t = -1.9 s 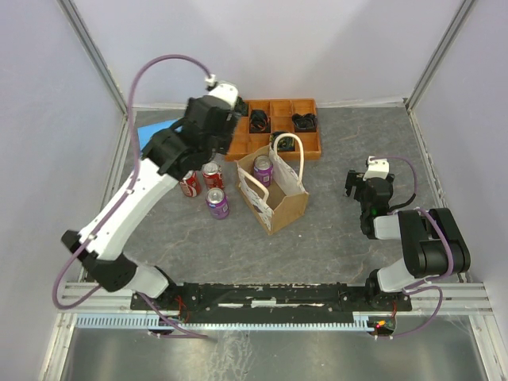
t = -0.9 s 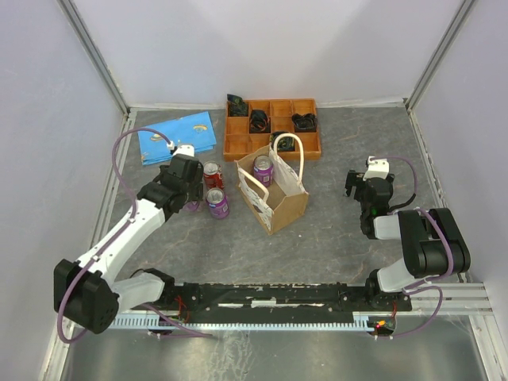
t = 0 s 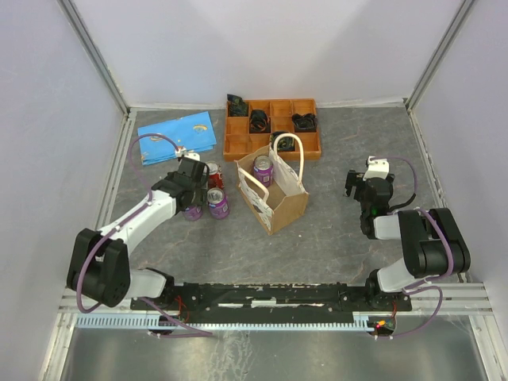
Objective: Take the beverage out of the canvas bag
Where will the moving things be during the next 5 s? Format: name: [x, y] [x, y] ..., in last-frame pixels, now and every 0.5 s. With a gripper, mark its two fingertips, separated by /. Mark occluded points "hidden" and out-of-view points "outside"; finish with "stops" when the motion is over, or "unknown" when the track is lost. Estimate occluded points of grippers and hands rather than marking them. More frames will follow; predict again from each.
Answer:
robot's left gripper: [178, 200]/[199, 199] [175, 199]/[202, 198] [171, 163]/[199, 159] [233, 139]/[260, 150] [270, 144]/[286, 155] [262, 151]/[280, 163] [256, 152]/[275, 164] [256, 154]/[275, 165] [255, 148]/[276, 160] [265, 149]/[284, 161] [269, 156]/[287, 169]

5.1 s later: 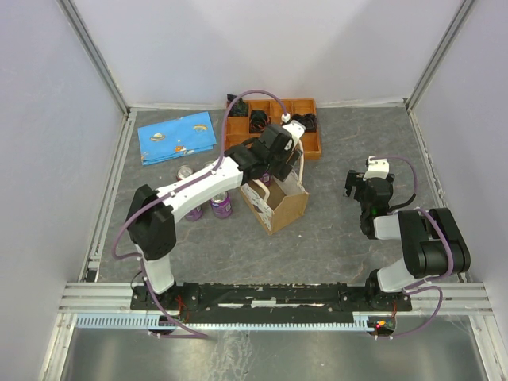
purple soda can: [263, 171] [263, 171] [263, 171] hidden hidden [268, 174] [276, 162] hidden hidden hidden [214, 210]
robot's left gripper: [267, 157]/[286, 169] [255, 156]/[275, 167] [255, 161]/[275, 172] [256, 163]/[275, 174] [258, 163]/[275, 173] [262, 165]/[279, 175] [268, 147]/[286, 158] [248, 121]/[270, 133] [196, 132]/[223, 139] [193, 190]/[216, 195] [198, 203]/[220, 205]

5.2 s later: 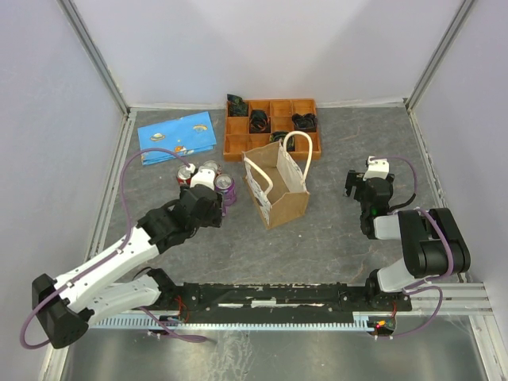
robot's left gripper: [197, 207]/[219, 210] [199, 208]/[221, 212] [207, 205]/[228, 210] [203, 206]/[224, 210] [205, 208]/[226, 212] [205, 208]/[225, 213] [203, 205]/[230, 211] [199, 176]/[229, 178] [139, 155]/[166, 143] [109, 167]/[133, 149] [104, 173]/[127, 153]

